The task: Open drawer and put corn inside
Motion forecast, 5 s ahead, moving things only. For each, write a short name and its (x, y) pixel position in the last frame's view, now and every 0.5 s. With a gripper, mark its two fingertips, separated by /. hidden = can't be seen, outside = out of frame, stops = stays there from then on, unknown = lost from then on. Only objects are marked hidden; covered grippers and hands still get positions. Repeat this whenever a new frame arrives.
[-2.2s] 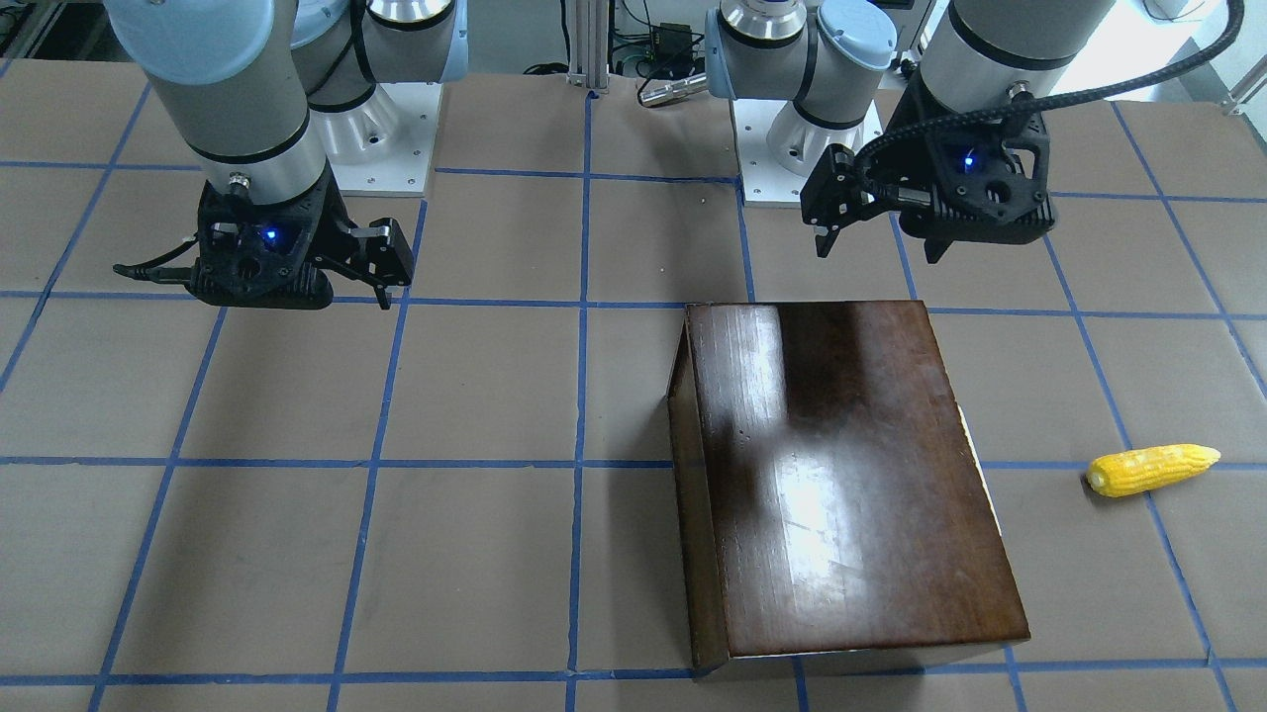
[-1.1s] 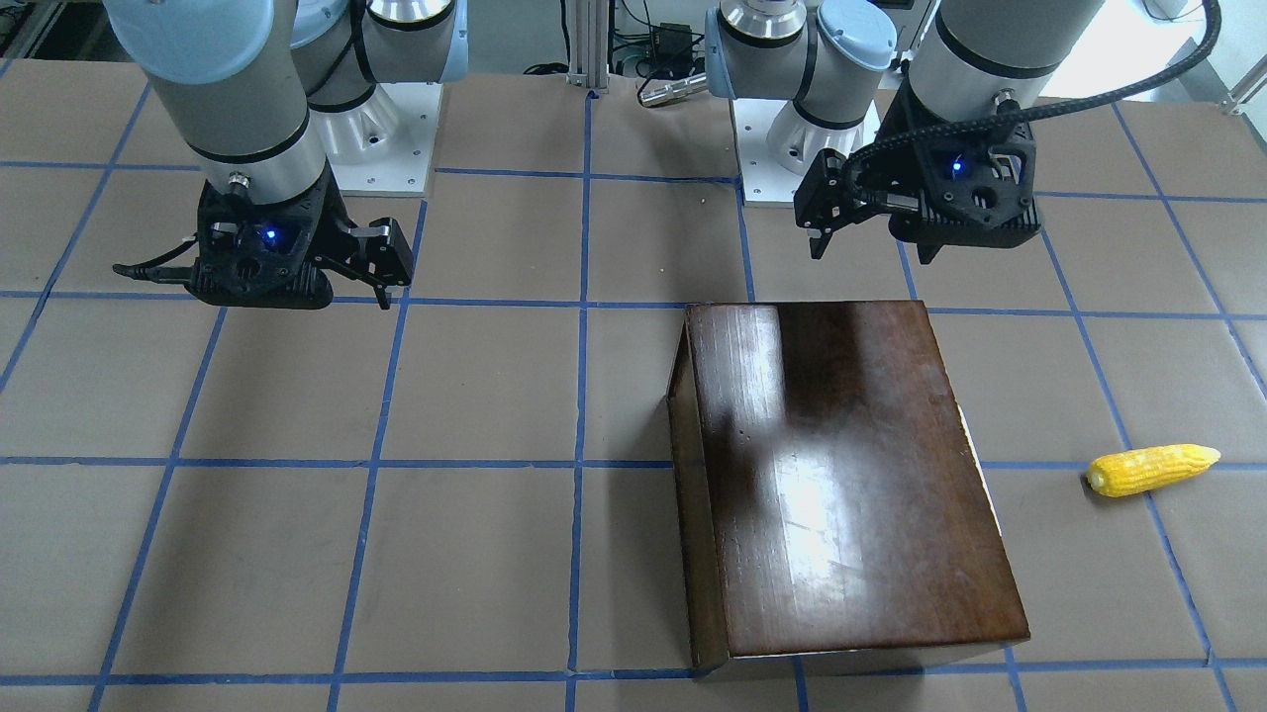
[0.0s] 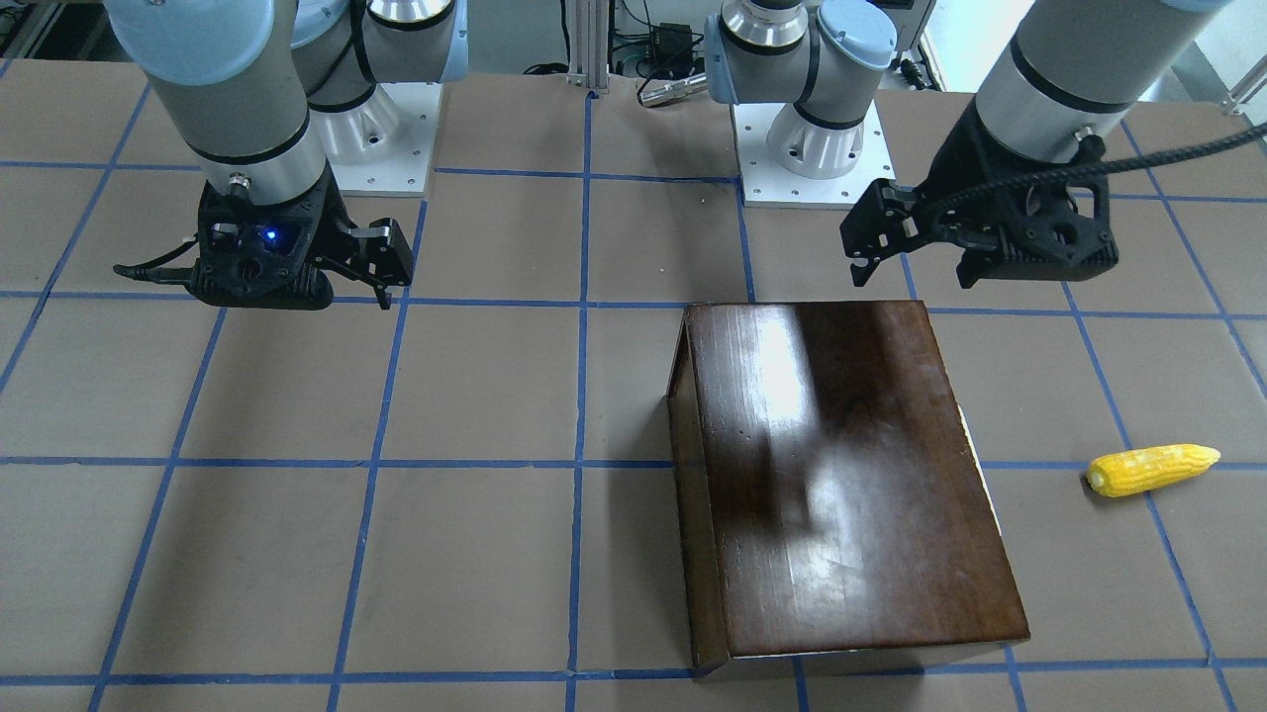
robot's left gripper: (954, 280)/(858, 278) (1025, 332)/(939, 330) (1076, 388)/(1002, 385) (1070, 429)/(1005, 424) (1059, 450)/(998, 445) (1047, 461)/(989, 457) (1034, 462)/(979, 458) (1018, 463)/(966, 459) (1013, 467)/(960, 463) stops

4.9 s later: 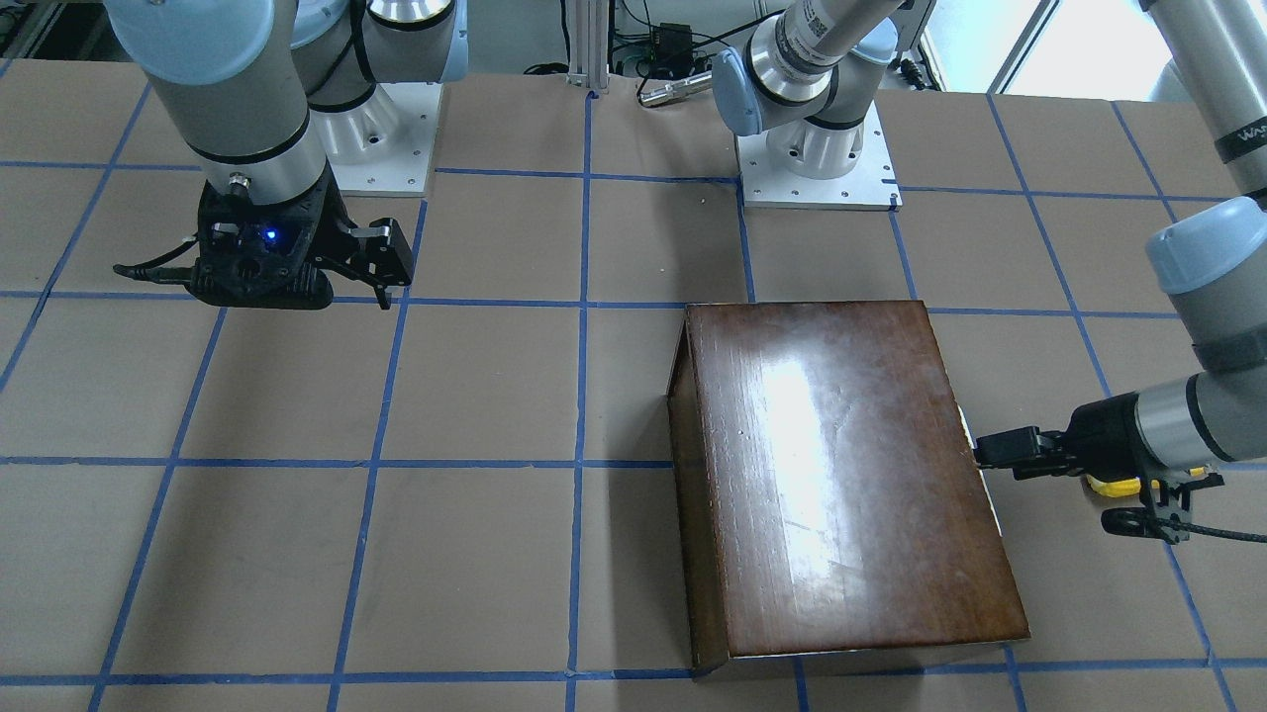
wooden drawer with dark front: (849, 481) (849, 481) (855, 481) (863, 481) (872, 481) (887, 480) (908, 478) (928, 477) (946, 476) (957, 475) (962, 475)
robot's left gripper: (1007, 471)/(955, 464) (1005, 474)/(953, 467) (1010, 476)/(956, 469) (1020, 478)/(967, 471) (1029, 476)/(976, 471) (1047, 474)/(994, 471) (1065, 470)/(1011, 468) (1090, 468)/(1037, 467) (1105, 463)/(1054, 463) (1113, 461)/(1063, 461) (1116, 460)/(1066, 460)

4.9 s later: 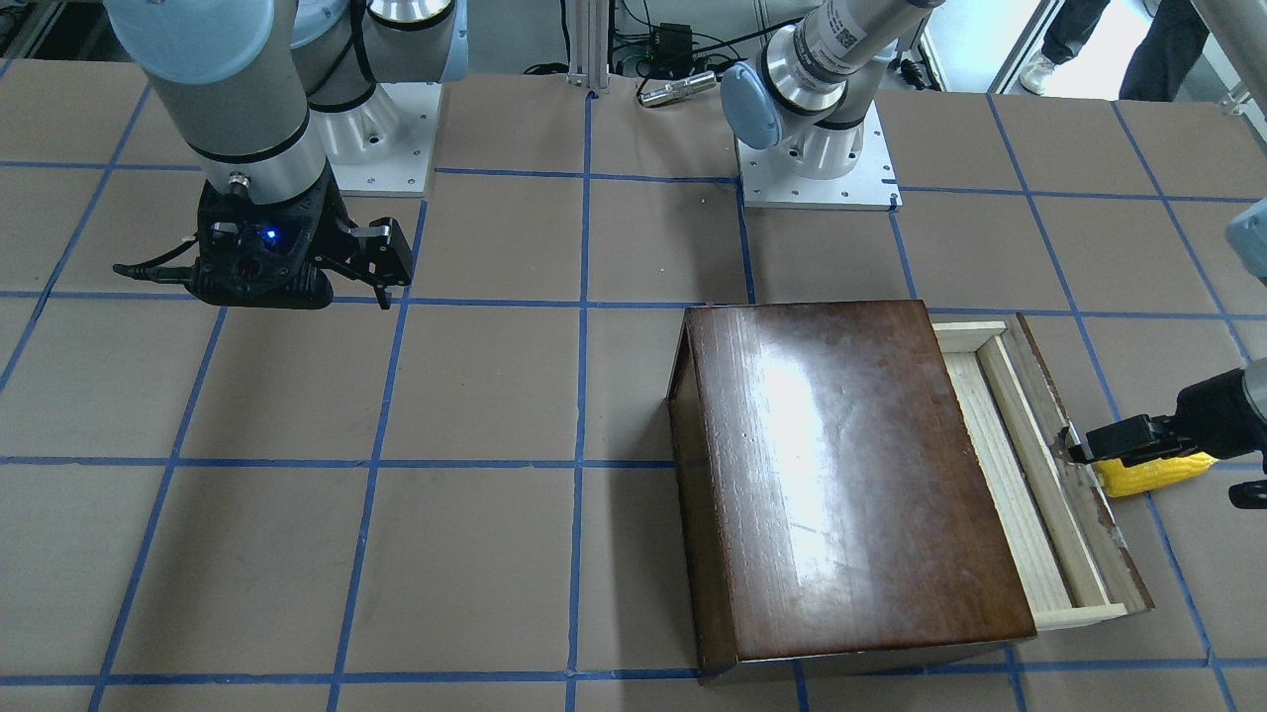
robot's left gripper: (1116, 460)/(1066, 460) (1122, 458)/(1071, 459) (1138, 451)/(1084, 450) (1187, 423)/(1118, 414) (1208, 408)/(1132, 378) (1241, 417)/(1175, 365) (1252, 473)/(1195, 412) (1190, 493)/(1148, 430) (1167, 491)/(1131, 429) (1155, 498)/(1121, 436) (1150, 497)/(1124, 449)

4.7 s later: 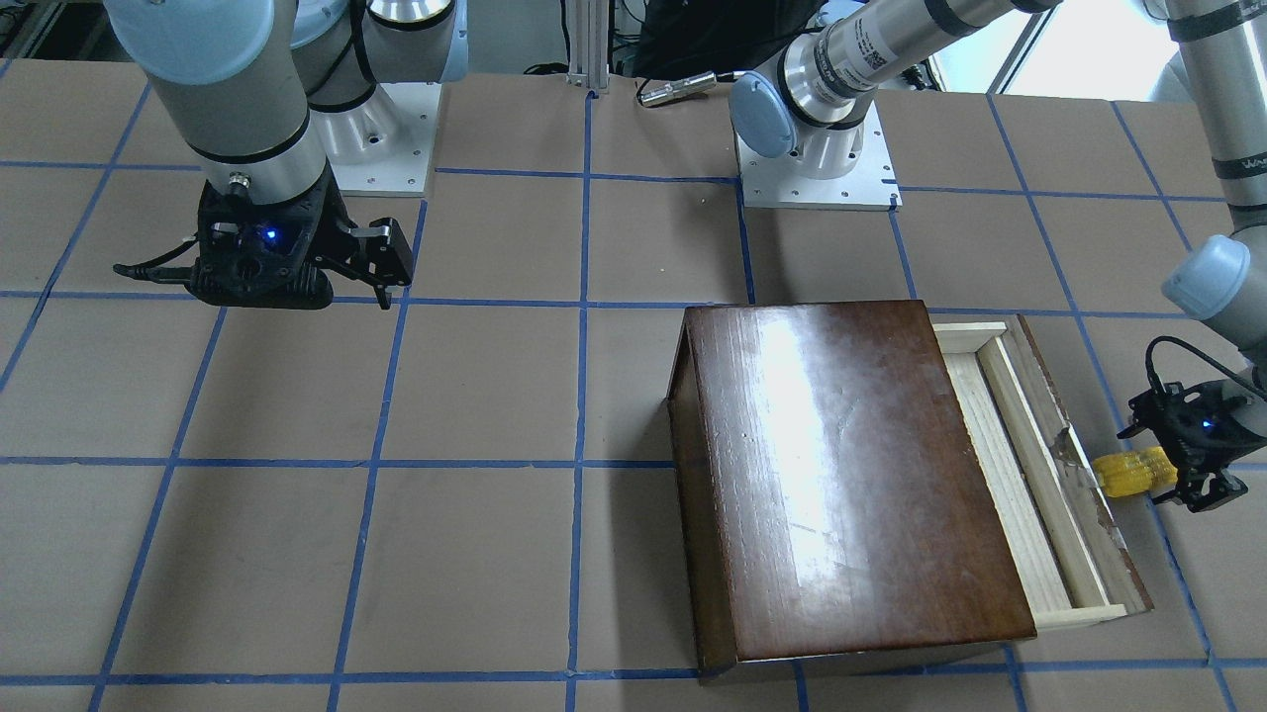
yellow corn cob: (1152, 469) (1152, 469) (1168, 465) (1177, 458) (1178, 448) (1179, 438) (1156, 433) (1107, 434) (1059, 435) (1032, 444) (1011, 456)
robot's left gripper: (1154, 499)/(1121, 439) (1147, 493)/(1127, 458) (1155, 491)/(1140, 468) (1188, 476)/(1169, 454) (1230, 455)/(1211, 436) (1209, 454)/(1183, 438) (1154, 450)/(1125, 440) (1103, 456)/(1077, 453) (1064, 453)/(1041, 454) (1037, 456)/(1016, 458) (1031, 457)/(1003, 458)

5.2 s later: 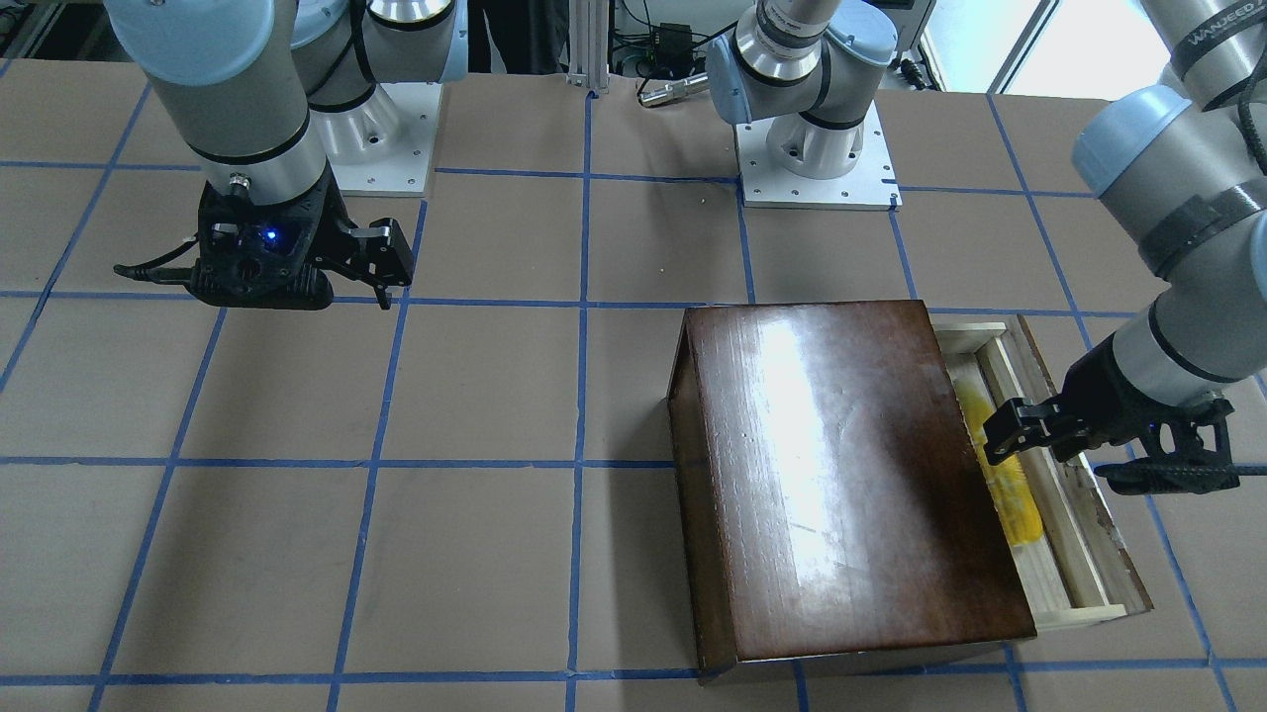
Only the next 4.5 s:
robot's left gripper: (1048, 454)/(990, 457) (1076, 444)/(992, 447) (1050, 416)/(960, 418) (974, 354)/(879, 356) (921, 277)/(823, 274) (905, 249)/(809, 240) (923, 243)/(825, 238) (934, 237)/(835, 234) stops

